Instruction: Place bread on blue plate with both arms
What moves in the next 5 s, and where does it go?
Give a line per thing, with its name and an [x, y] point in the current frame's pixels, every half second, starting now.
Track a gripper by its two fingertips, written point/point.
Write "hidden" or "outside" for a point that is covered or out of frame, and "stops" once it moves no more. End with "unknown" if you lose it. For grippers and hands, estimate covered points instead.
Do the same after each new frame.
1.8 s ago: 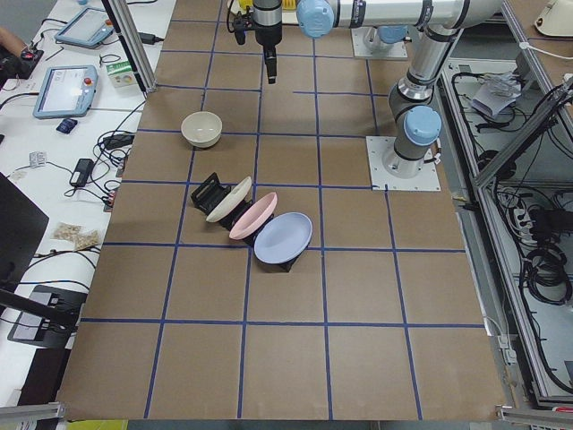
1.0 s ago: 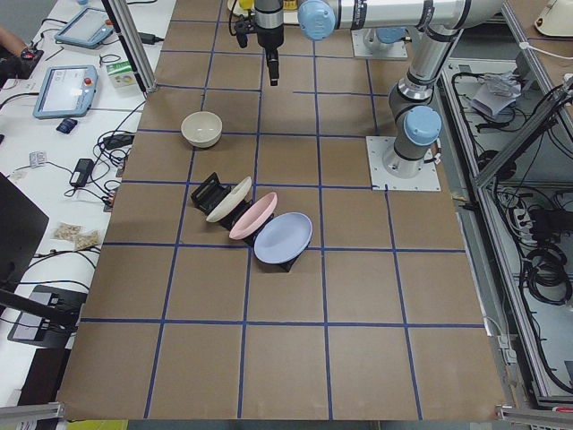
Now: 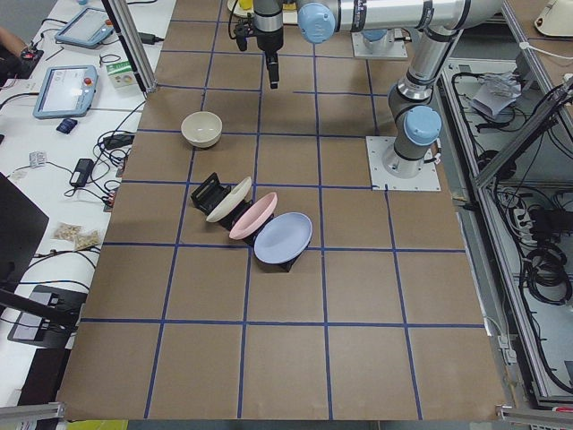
robot's left gripper: [274, 89]/[271, 71] [272, 93]/[268, 74] [272, 128]/[263, 108] [283, 175]/[273, 151] [292, 228]/[283, 201] [294, 259]/[286, 230] [293, 269]/[285, 242] [292, 272]/[284, 245] [290, 268]/[285, 251] [290, 267]/[286, 253] [288, 263]/[287, 259]
robot's right gripper: outside outside outside outside outside outside [286, 1]/outside [285, 2]/outside [287, 7]/outside [288, 10]/[286, 0] [288, 11]/[287, 2]

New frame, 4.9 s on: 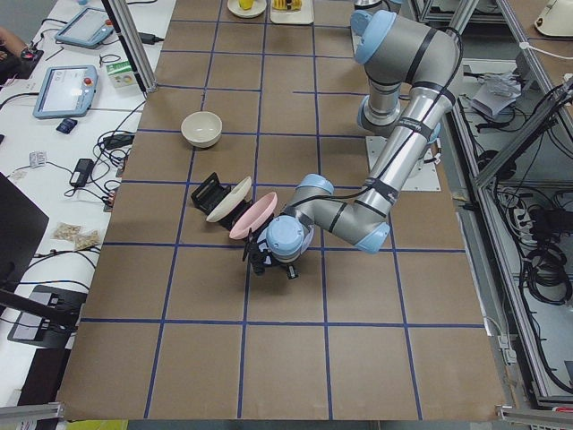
blue plate: [286, 236] [293, 236] [301, 235] [300, 220] [275, 170] [250, 119] [234, 80] [241, 73] [251, 77] [258, 80] [263, 82]
yellow ridged bread: [286, 4] [286, 3] [286, 2] [286, 1] hidden hidden hidden hidden hidden hidden [275, 18]
robot's left gripper: [289, 262]/[287, 258] [287, 264]/[287, 264] [293, 264]/[293, 264] [313, 257]/[313, 257] [300, 205]/[300, 205] [248, 129]/[248, 129] [231, 101]/[231, 101] [240, 92]/[240, 92] [251, 91]/[251, 91] [258, 98]/[258, 98] [260, 99]/[260, 99]
robot's right gripper: [288, 11]/[287, 2] [289, 11]/[288, 2] [289, 9]/[289, 5] [289, 3]/[289, 2] outside outside outside outside outside [285, 8]/[285, 7] [278, 22]/[278, 21]

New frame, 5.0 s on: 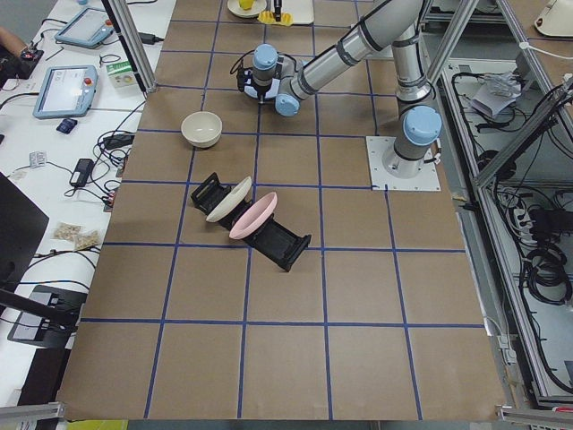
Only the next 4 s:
yellow ridged bread: [275, 18] hidden hidden hidden hidden [268, 80] stops
robot's left gripper: [260, 100]/[260, 99] [253, 104]/[253, 86] [245, 101]/[244, 83] [254, 87]/[252, 70] [263, 80]/[259, 62] [266, 82]/[263, 65] [267, 84]/[266, 67] [269, 85]/[269, 67] [272, 85]/[272, 67]
robot's right gripper: [278, 24]/[278, 23] [278, 38]/[278, 37] [270, 60]/[271, 59] [271, 79]/[271, 78] [269, 83]/[270, 79] [260, 76]/[264, 65] [259, 38]/[262, 28] outside outside

